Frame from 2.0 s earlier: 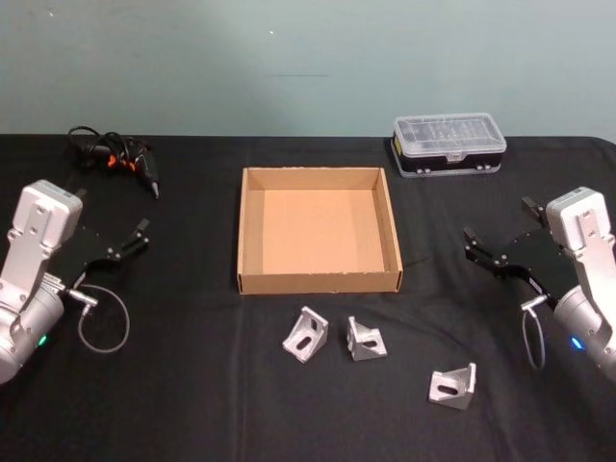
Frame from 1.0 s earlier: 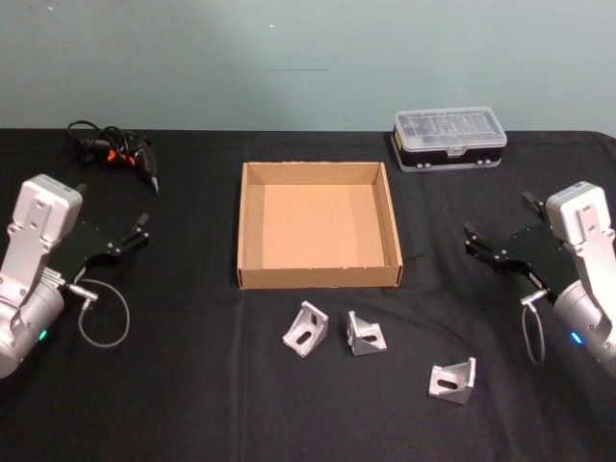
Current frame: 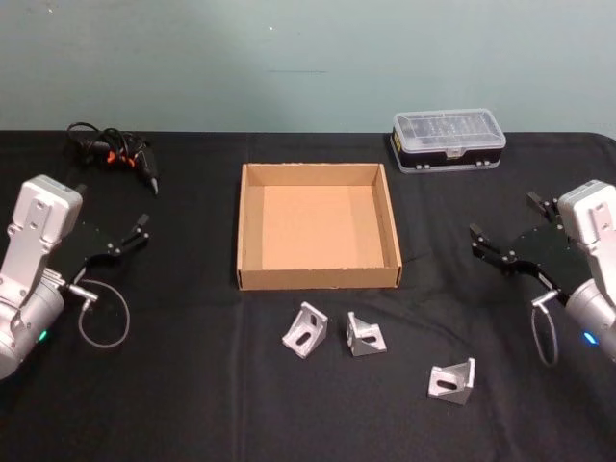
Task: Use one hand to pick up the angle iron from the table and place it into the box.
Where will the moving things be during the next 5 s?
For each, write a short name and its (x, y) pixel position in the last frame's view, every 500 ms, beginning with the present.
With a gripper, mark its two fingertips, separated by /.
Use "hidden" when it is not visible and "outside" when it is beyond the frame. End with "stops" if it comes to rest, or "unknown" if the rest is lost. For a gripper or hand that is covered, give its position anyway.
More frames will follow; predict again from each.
silver angle bracket: (453, 383) (453, 383) (453, 383) (453, 383) (453, 383) (453, 383) (453, 364) (453, 317) (452, 270) (396, 193) (353, 204)
robot's right gripper: (477, 231)/(531, 200) (478, 252)/(522, 211) (477, 342)/(498, 284) (474, 398)/(488, 338) (465, 405)/(478, 348) (451, 408)/(464, 351) (454, 400)/(462, 360) (458, 394)/(463, 367) (455, 279)/(467, 254) (396, 199)/(409, 175) (352, 206)/(365, 186)

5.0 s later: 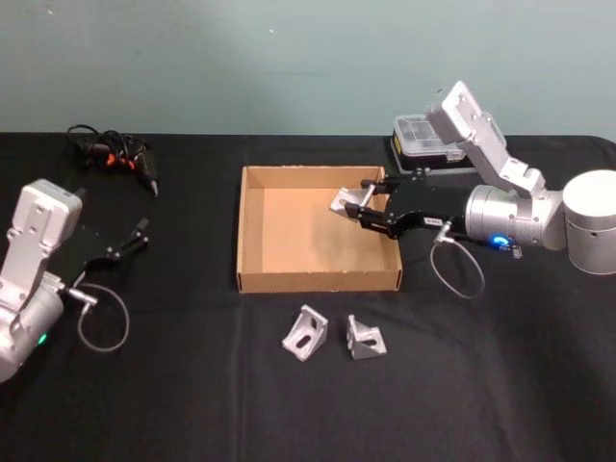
silver angle bracket: (353, 204) (342, 228) (351, 236) (358, 250) stops
robot's right gripper: (352, 206)/(365, 186) (341, 235)/(353, 215) (351, 242)/(362, 223) (353, 244)/(374, 210) (368, 238)/(393, 191) (384, 289)/(395, 228) (388, 345)/(389, 282) (371, 351)/(371, 290) (360, 359)/(358, 300) (355, 357)/(353, 299) (350, 356)/(348, 303)

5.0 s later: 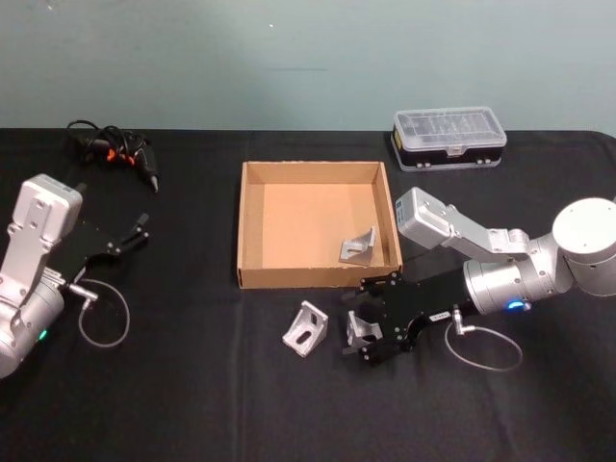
silver angle bracket: (365, 337) (364, 333) (361, 292) (349, 223) (323, 201) (300, 228) (303, 247) stops
robot's right gripper: (350, 356)/(348, 303) (347, 345)/(346, 317) (345, 323)/(346, 296) (335, 185)/(347, 160) (307, 169)/(322, 151) (280, 229)/(292, 211) (280, 240)/(296, 214) (286, 225)/(315, 183) (293, 228)/(328, 186) (294, 277)/(327, 231) (287, 320)/(318, 274)

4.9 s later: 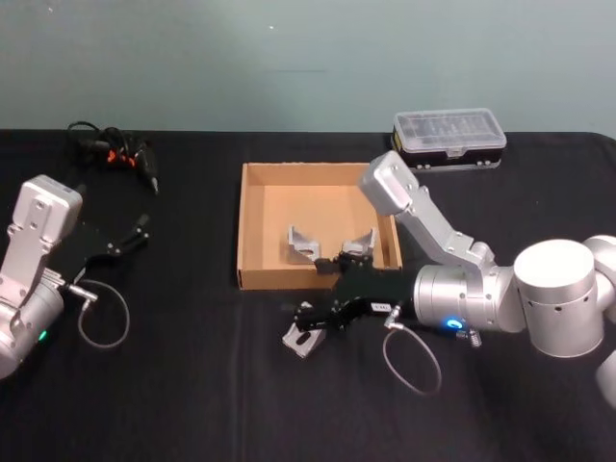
silver angle bracket: (306, 331) (306, 331) (306, 331) (306, 331) (304, 335) (299, 325) (311, 238) (347, 169) (341, 194) (334, 206) (334, 211)
robot's right gripper: (288, 313)/(320, 268) (287, 337)/(318, 291) (294, 341)/(324, 296) (295, 335)/(319, 300) (302, 322)/(311, 308) (305, 320)/(308, 316) (312, 215)/(315, 211) (358, 153)/(362, 150) (348, 176)/(351, 172) (338, 188)/(341, 185) (331, 194)/(342, 183)

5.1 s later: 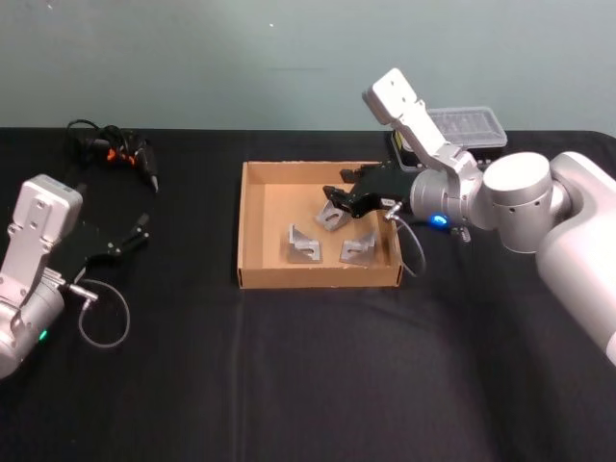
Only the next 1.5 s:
robot's right gripper: (330, 192)/(344, 178) (342, 166)/(378, 133) (384, 179)/(432, 139) (393, 192)/(441, 152)

